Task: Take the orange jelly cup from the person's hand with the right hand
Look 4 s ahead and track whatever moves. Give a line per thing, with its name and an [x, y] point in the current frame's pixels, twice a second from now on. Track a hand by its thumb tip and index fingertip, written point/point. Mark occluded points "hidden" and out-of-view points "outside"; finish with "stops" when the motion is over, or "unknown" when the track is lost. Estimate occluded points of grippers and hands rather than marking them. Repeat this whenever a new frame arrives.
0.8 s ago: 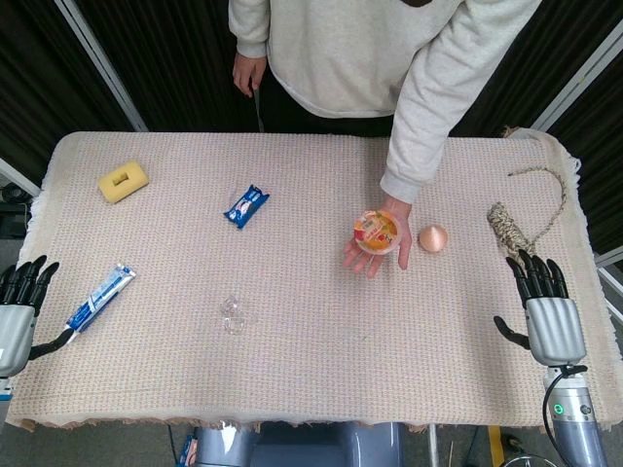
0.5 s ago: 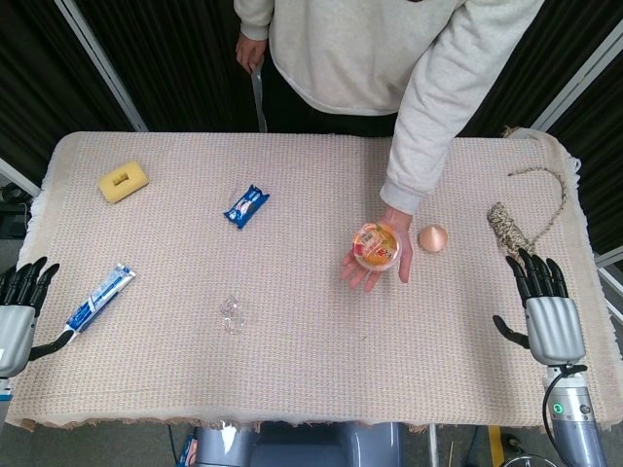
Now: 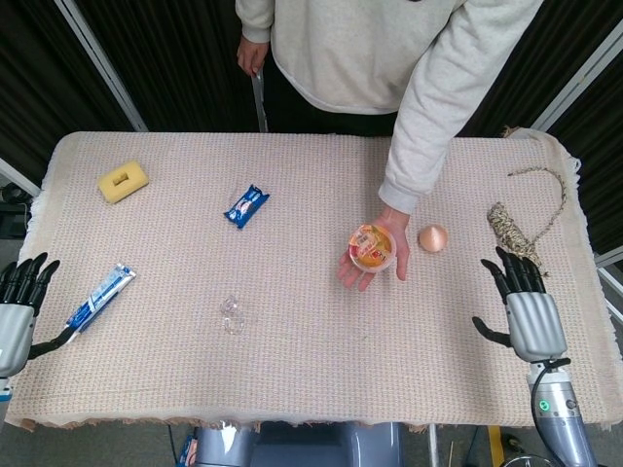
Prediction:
orange jelly cup: [372, 248] [378, 249] [378, 250] [378, 249] [382, 246] [424, 272] [451, 298] [453, 311] [455, 318]
right robot hand: [474, 318]/[483, 261] [414, 292]/[415, 234] [381, 280]/[381, 225] [374, 276]/[375, 223] [378, 272]/[379, 219] [419, 299]/[422, 245] [455, 317]/[458, 263] [471, 318]/[472, 261] [481, 318]/[481, 260]

